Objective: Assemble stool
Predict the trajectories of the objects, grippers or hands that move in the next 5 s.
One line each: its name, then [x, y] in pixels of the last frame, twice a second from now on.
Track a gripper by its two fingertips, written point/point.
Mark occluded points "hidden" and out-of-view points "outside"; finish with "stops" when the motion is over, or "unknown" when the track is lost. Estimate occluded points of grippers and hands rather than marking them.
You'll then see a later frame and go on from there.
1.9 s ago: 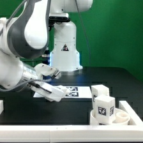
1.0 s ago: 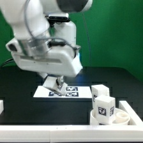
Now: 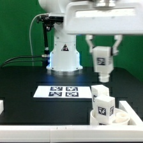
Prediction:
white tagged stool leg: [103, 62] [112, 72] [117, 78] [125, 88] [129, 94] [126, 97] [127, 98] [126, 98] [125, 98] [124, 101] [124, 103]
gripper: [97, 54]/[111, 55] [109, 58]/[124, 59] [112, 71]/[127, 72] [119, 80]/[133, 81] [124, 85]/[138, 86] [120, 89]/[134, 90] [120, 91]/[134, 91] [120, 89]/[134, 90] [119, 90]/[133, 91] [118, 93]/[132, 94] [119, 96]/[133, 97]

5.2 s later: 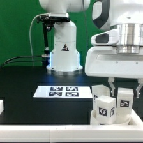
white tagged stool leg: [125, 103] [124, 103] [124, 103] [120, 102] [122, 102] [123, 103] [123, 104] stops
white tagged stool leg: [106, 111] [106, 110] [106, 110] [105, 110] [105, 110] [105, 111] [101, 109] [99, 108] stops
white tagged stool leg: [101, 99] [101, 99] [101, 99] [99, 99] [100, 99] [102, 99] [107, 100] [109, 100] stops
gripper: [118, 96]/[133, 97] [115, 95]/[142, 96] [109, 94]/[136, 97] [110, 95]/[129, 97] [114, 95]/[126, 98] [114, 95]/[123, 99] [116, 95]/[118, 99] [120, 95]/[116, 98] [123, 90]/[122, 96] [119, 86]/[131, 89] [117, 83]/outside

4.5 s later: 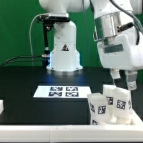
white tagged stool leg: [123, 104] [123, 104] [123, 104] [123, 104] [123, 104] [121, 105] [121, 106] [121, 107] [121, 106] [126, 107] [127, 108]
white tagged stool leg: [99, 108] [99, 108] [99, 108] [99, 108] [99, 108] [99, 108] [97, 108] [94, 107] [95, 107] [97, 107] [98, 108]
gripper: [119, 86]/[131, 89] [117, 83]/outside [114, 86]/[142, 85] [118, 90]/[141, 86] [115, 95]/[135, 89] [114, 102]/[126, 94] [115, 101]/[124, 98] [115, 99]/[129, 99] [115, 99]/[130, 101] [121, 98]/[131, 102] [125, 97]/[129, 103]

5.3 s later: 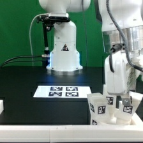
white tagged stool leg: [128, 108] [128, 108] [128, 108] [128, 108] [128, 108] [128, 108] [128, 109] [127, 109] [125, 108] [123, 108] [122, 109]
gripper: [131, 98]/[128, 103] [133, 97]/[129, 105] [131, 88]/outside [121, 90]/outside [120, 91]/outside [123, 97]/outside [120, 103]/[141, 97] [123, 101]/[136, 100] [119, 100]/[134, 102] [118, 99]/[130, 102] [119, 98]/[125, 103]

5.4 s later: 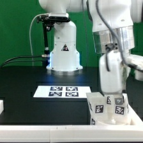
white tagged stool leg: [121, 109] [121, 108] [121, 108] [121, 108] [121, 108] [121, 108] [121, 108] [122, 108] [124, 108] [126, 108] [128, 108]
gripper: [122, 98]/[120, 103] [125, 97]/[119, 105] [124, 88]/[133, 97] [114, 89]/[136, 94] [111, 92]/[139, 93] [113, 94]/[140, 92] [114, 98]/[139, 94] [113, 103]/[138, 100] [119, 102]/[133, 101] [120, 99]/[132, 102] [122, 99]/[130, 103]

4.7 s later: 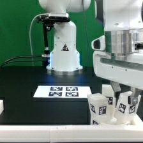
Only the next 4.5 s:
gripper: [121, 99]/[131, 103] [123, 97]/[129, 102] [127, 98]/[125, 103] [125, 92]/[134, 102] [121, 92]/[142, 99] [121, 96]/outside [124, 97]/outside [127, 96]/outside [126, 104]/[133, 95] [123, 108]/[131, 101]

